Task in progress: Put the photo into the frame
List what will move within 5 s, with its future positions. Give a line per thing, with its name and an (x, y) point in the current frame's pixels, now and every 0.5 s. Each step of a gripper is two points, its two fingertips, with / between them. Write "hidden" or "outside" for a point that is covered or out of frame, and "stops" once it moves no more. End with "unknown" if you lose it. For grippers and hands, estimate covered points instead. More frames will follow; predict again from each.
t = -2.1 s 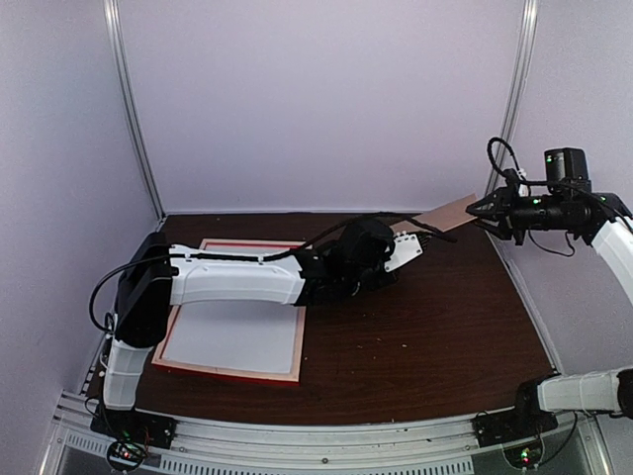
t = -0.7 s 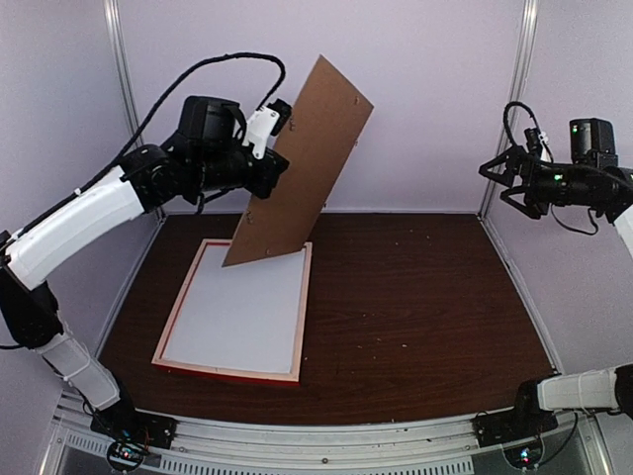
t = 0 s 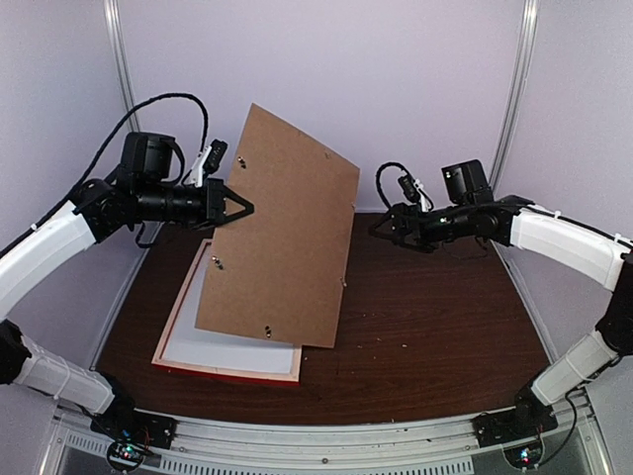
brown backing board: (281, 232) (294, 228) (301, 229) (299, 234) (299, 240) (301, 244) (303, 244) (303, 243) (303, 236) (305, 235) (310, 236)
robot's left gripper: (251, 208)/(251, 208) (258, 205)/(259, 204) (254, 203)/(254, 203) (247, 211)/(247, 211) (248, 217)/(248, 217) (250, 221)/(250, 221) (254, 219)/(254, 218) (253, 220)/(253, 219) (252, 211)/(252, 211) (253, 212)/(253, 212) (253, 220)/(253, 218)
robot's right gripper: (370, 231)/(392, 241) (361, 232)/(381, 241) (362, 228)/(372, 237) (361, 219)/(364, 227) (364, 225)/(365, 229) (367, 230)/(368, 233) (372, 223)/(374, 231) (376, 227)/(383, 236) (371, 218)/(378, 229) (364, 211)/(366, 218) (370, 215)/(370, 215)

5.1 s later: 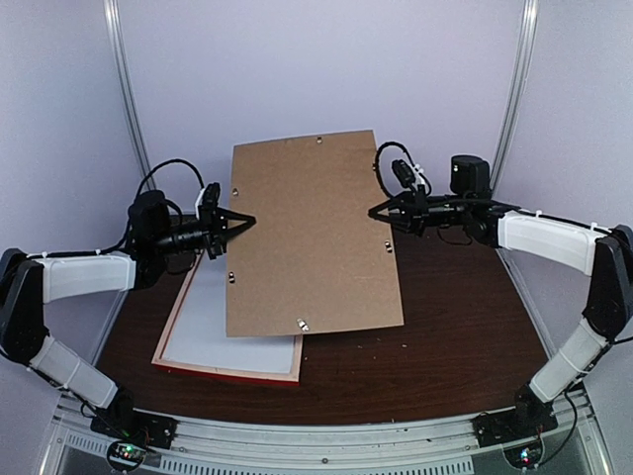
brown backing board: (311, 237) (330, 232) (336, 232) (342, 232) (352, 240) (364, 251) (363, 259) (326, 275) (309, 286) (306, 288) (310, 296)
red-edged wooden picture frame: (240, 309) (240, 309) (240, 309) (240, 309) (255, 311) (281, 314) (308, 317) stops
robot's left gripper: (254, 225)/(253, 219) (221, 244)/(235, 227) (165, 271)/(199, 266) (169, 290)/(200, 283) (187, 292)/(214, 279) (220, 302)/(246, 289) (238, 309)/(264, 294) (200, 268)/(229, 257) (195, 272)/(225, 262) stops
robot's right gripper: (371, 214)/(371, 214) (385, 207)/(385, 208) (395, 207)/(395, 207) (396, 210)/(396, 211) (399, 212)/(399, 212) (411, 228)/(412, 229) (410, 232)/(410, 232) (374, 242)/(374, 243) (353, 255)/(353, 255) (351, 257)/(351, 258) (353, 267)/(353, 267)

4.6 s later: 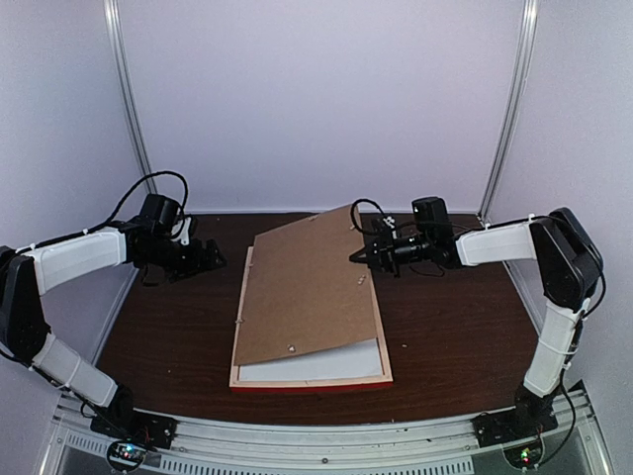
brown backing board: (306, 288) (311, 297) (308, 289) (307, 291) (307, 297) (307, 299) (307, 301) (307, 305) (309, 308) (309, 311) (308, 314)
robot's left gripper: (196, 273)/(225, 263) (196, 274)/(226, 264) (197, 277)/(227, 267) (198, 279)/(227, 269) (199, 279)/(228, 270) (199, 280)/(228, 270) (199, 281)/(228, 272) (201, 285)/(230, 275) (202, 285)/(231, 275) (203, 287)/(231, 276) (203, 291)/(231, 280)
robot's right gripper: (351, 259)/(351, 260) (353, 266)/(353, 267) (351, 260)/(351, 261) (351, 261)/(351, 262) (351, 267)/(351, 268) (349, 270)/(350, 271) (349, 271)/(349, 272) (349, 277)/(352, 281) (348, 278)/(357, 287) (349, 290)/(366, 298) (348, 298)/(366, 303)

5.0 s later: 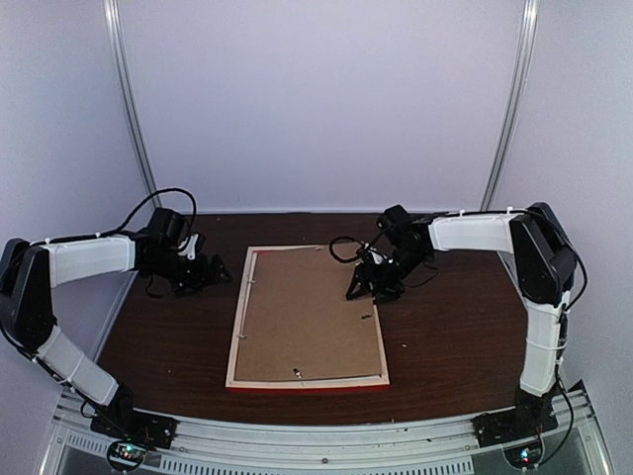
brown backing board: (309, 314) (303, 312) (297, 307) (300, 305) (298, 299) (298, 279) (296, 283) (293, 290) (291, 297) (293, 300) (295, 302)
robot's left gripper: (203, 290)/(231, 280) (204, 295)/(232, 285) (205, 297)/(233, 286) (204, 297)/(232, 286) (203, 297)/(232, 287) (201, 296)/(230, 287) (186, 280)/(217, 271) (182, 280)/(213, 272) (184, 283)/(216, 275) stops
robot's right gripper: (348, 298)/(366, 303) (350, 300)/(365, 303) (347, 284)/(350, 286) (350, 279)/(352, 281) (346, 270)/(346, 271) (347, 250)/(348, 251) (337, 252)/(338, 253) (335, 270)/(335, 271) (340, 273)/(340, 273) (343, 277)/(343, 278) (345, 279)/(345, 279)

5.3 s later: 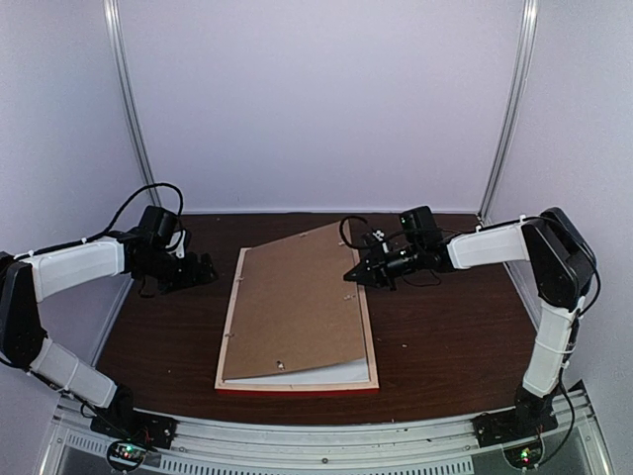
brown backing board: (296, 303) (296, 304) (297, 305) (297, 306) (296, 310) (298, 314) (300, 315) (298, 315) (295, 315) stops
robot's left gripper: (186, 285)/(217, 277) (187, 286)/(218, 278) (187, 287)/(218, 279) (188, 288)/(219, 280) (193, 294)/(224, 286) (194, 294)/(225, 286) (197, 297)/(227, 290) (208, 307)/(239, 302) (216, 314)/(247, 311) (217, 313)/(248, 310) (224, 308)/(254, 304)
robot's right gripper: (346, 279)/(346, 280) (347, 281)/(347, 282) (347, 283)/(347, 284) (346, 283)/(346, 284) (345, 291)/(348, 296) (345, 294)/(355, 302) (347, 298)/(357, 304) (347, 297)/(356, 302) (341, 301)/(351, 307) (336, 301)/(355, 306) (333, 304)/(354, 307)

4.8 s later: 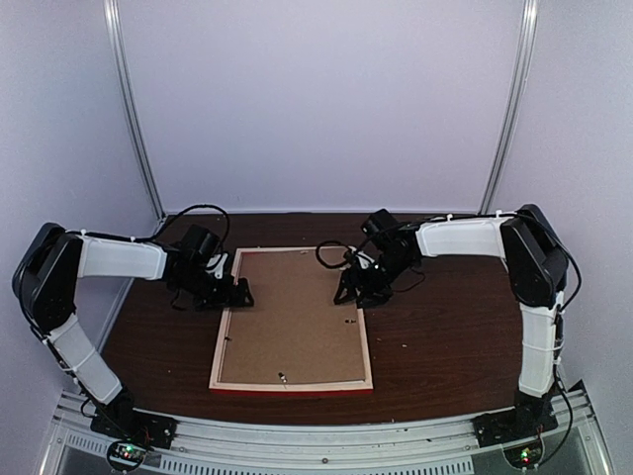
brown backing board: (293, 317) (291, 317) (291, 318) (291, 318) (290, 318) (285, 316) (280, 313) (277, 309) (273, 310) (268, 314) (263, 318)
red-edged wooden picture frame: (293, 320) (291, 320) (290, 321) (290, 321) (289, 321) (284, 319) (279, 317) (276, 317) (273, 318) (267, 320) (262, 321)
robot's left gripper: (223, 307)/(253, 303) (224, 309)/(254, 304) (224, 308)/(254, 304) (223, 308)/(254, 304) (223, 308)/(253, 305) (219, 308)/(251, 306) (214, 308)/(246, 306) (211, 308)/(244, 305) (211, 307)/(243, 304) (216, 285)/(248, 284) (208, 287)/(240, 287)
robot's right gripper: (336, 303)/(356, 307) (332, 308)/(354, 308) (332, 308)/(357, 307) (330, 303)/(355, 302) (329, 301)/(352, 301) (328, 298)/(347, 301) (330, 285)/(339, 294) (328, 275)/(334, 284) (327, 273)/(333, 280) (305, 274)/(309, 280) (310, 276)/(322, 282)

